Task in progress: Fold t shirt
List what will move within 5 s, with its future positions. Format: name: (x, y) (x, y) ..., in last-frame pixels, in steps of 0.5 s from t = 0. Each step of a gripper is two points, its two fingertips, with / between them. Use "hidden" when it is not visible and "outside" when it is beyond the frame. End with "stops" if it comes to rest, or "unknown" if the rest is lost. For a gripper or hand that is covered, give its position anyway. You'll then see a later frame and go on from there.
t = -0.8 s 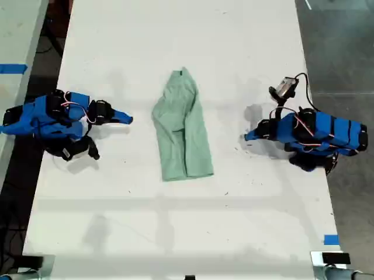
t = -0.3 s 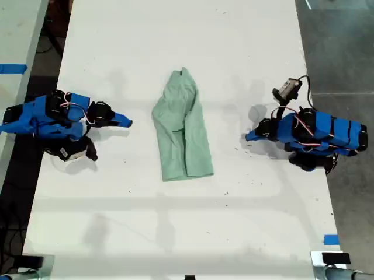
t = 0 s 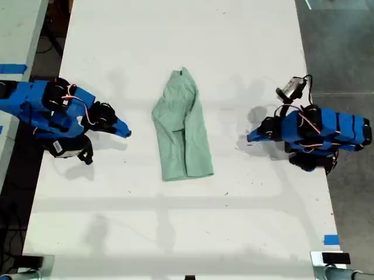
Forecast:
green t-shirt: (182, 128) (182, 128) (182, 128) (181, 127) (181, 127) (180, 121) (185, 110) (186, 107) stops
robot's left gripper: (129, 137)/(129, 137) (158, 173)/(167, 175) (158, 176)/(168, 179) (162, 177)/(162, 177) (162, 177)/(162, 177) (158, 169)/(159, 169) (166, 105)/(167, 105) (157, 104)/(159, 104) (159, 78)/(165, 75) (133, 95)/(133, 95) (134, 128)/(134, 128)
robot's right gripper: (250, 141)/(250, 141) (234, 153)/(220, 152) (218, 162)/(203, 164) (218, 166)/(209, 168) (205, 173)/(199, 175) (198, 167)/(197, 167) (201, 113)/(200, 113) (208, 100)/(206, 100) (213, 91)/(195, 86) (248, 107)/(247, 107) (242, 138)/(241, 138)

